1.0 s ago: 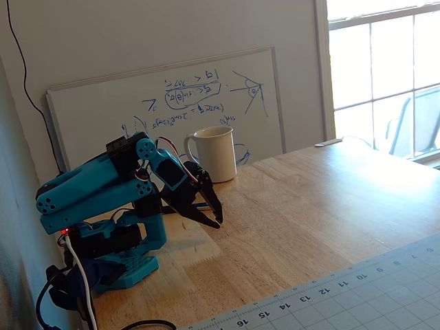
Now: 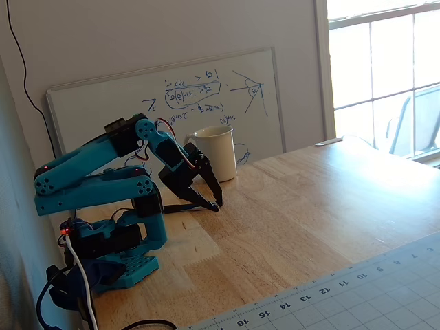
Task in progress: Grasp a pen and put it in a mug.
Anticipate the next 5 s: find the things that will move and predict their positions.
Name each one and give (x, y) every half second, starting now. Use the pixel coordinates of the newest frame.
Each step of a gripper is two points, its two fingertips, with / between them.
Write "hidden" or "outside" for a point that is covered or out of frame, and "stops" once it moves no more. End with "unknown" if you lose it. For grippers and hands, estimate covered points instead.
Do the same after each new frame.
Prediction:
black and silver pen: (188, 207) (188, 207) (188, 207) (188, 207) (187, 207) (186, 206) (187, 197) (193, 177) (211, 127) (224, 90) (205, 97)
black robot gripper: (219, 210)/(221, 206) (207, 181)/(227, 182) (192, 181)/(206, 191) (192, 191)/(204, 203) (197, 199)/(206, 210) (201, 201)/(205, 208) (204, 193)/(206, 196) (210, 171)/(213, 174) (223, 114)/(226, 116) (225, 72)/(229, 72) (202, 79)/(207, 79)

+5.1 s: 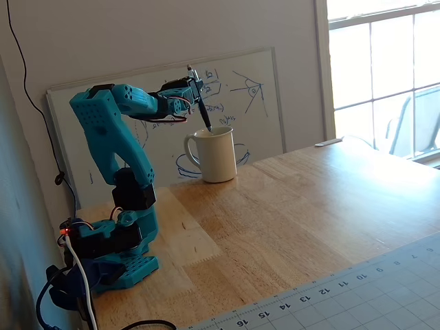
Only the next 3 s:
black and silver pen: (200, 100) (201, 112) (210, 146) stops
black robot gripper: (196, 83)/(201, 83) (197, 94)/(203, 94) (195, 102)/(213, 99) (213, 127)/(226, 120) (214, 182)/(226, 170) (213, 216)/(221, 207) (214, 224)/(217, 219)

